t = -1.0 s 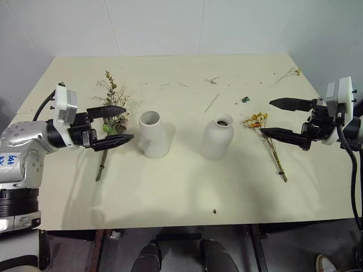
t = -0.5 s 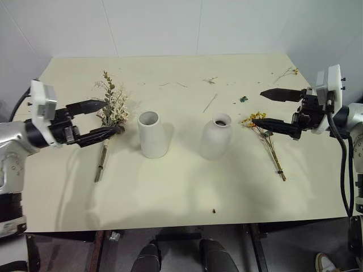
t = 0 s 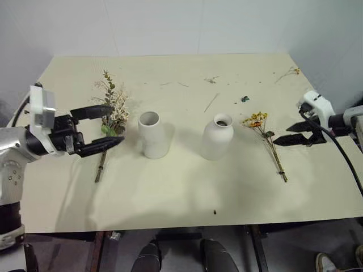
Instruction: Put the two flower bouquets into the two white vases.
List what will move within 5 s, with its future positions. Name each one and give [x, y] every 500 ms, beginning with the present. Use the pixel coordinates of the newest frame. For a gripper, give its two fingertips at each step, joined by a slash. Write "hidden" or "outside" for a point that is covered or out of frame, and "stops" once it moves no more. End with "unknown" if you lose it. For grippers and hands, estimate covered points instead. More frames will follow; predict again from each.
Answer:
yellow flower bouquet: [267, 141] [267, 141] [263, 139] [288, 45] [261, 45] [246, 55] [223, 90] [216, 105] [216, 105] [217, 105] [220, 105]
pink and white bouquet with greenery: [110, 122] [110, 122] [110, 122] [110, 122] [110, 122] [110, 122] [110, 122] [110, 122] [110, 122] [108, 103] [105, 72]
left gripper: [115, 109]/[125, 138] [124, 112]/[133, 142] [128, 104]/[138, 137] [136, 101]/[145, 131] [137, 98]/[147, 125] [136, 97]/[148, 124] [126, 97]/[139, 123] [93, 109]/[108, 129] [94, 140]/[112, 151] [99, 134]/[113, 141] [105, 110]/[114, 114]
right gripper: [286, 130]/[272, 142] [271, 148]/[264, 153] [273, 145]/[270, 147] [280, 65]/[278, 67] [250, 62]/[247, 65] [235, 80]/[232, 83] [237, 89]/[229, 98] [264, 86]/[251, 109] [262, 90]/[257, 120] [253, 97]/[248, 127] [251, 98]/[246, 128]

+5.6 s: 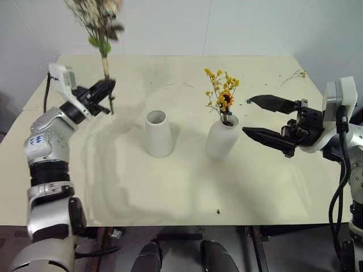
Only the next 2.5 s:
pink and white bouquet with greenery: [101, 35] [123, 20] [139, 35] [141, 53] [137, 70] [137, 78]
left gripper: [112, 80]/[115, 82] [140, 61]/[143, 64] [153, 77]/[156, 80] [146, 90]/[151, 98] [128, 99]/[137, 118] [114, 101]/[125, 126]
right gripper: [248, 99]/[242, 129] [250, 98]/[240, 127] [250, 98]/[239, 126] [252, 97]/[239, 125] [253, 98]/[240, 125] [263, 96]/[250, 123]

